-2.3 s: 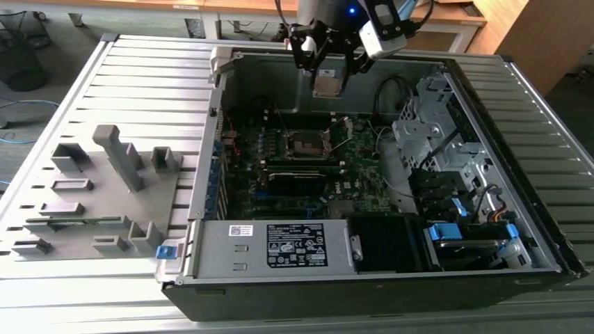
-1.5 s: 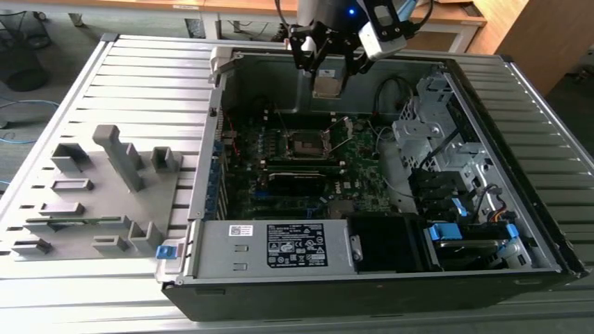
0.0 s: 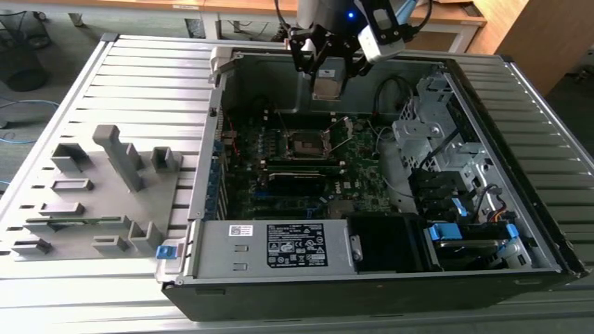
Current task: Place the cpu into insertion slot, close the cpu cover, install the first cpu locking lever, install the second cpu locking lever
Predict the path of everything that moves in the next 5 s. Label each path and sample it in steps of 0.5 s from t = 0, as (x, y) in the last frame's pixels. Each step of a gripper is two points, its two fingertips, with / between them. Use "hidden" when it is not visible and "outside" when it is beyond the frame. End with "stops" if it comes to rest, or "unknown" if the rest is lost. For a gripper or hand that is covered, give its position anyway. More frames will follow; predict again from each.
silver CPU chip: (326, 89) (326, 89) (326, 89) (326, 90) (326, 91) (326, 92) (325, 95) (325, 98) (323, 100) stops
gripper: (339, 94)/(313, 93) (339, 94)/(313, 93) (339, 94)/(313, 93) (338, 95)/(313, 94) (338, 95)/(313, 94) (338, 97)/(313, 96) (338, 100)/(313, 99) (338, 101)/(313, 101) (337, 103)/(312, 102) (336, 104)/(311, 104) (334, 106)/(310, 106)

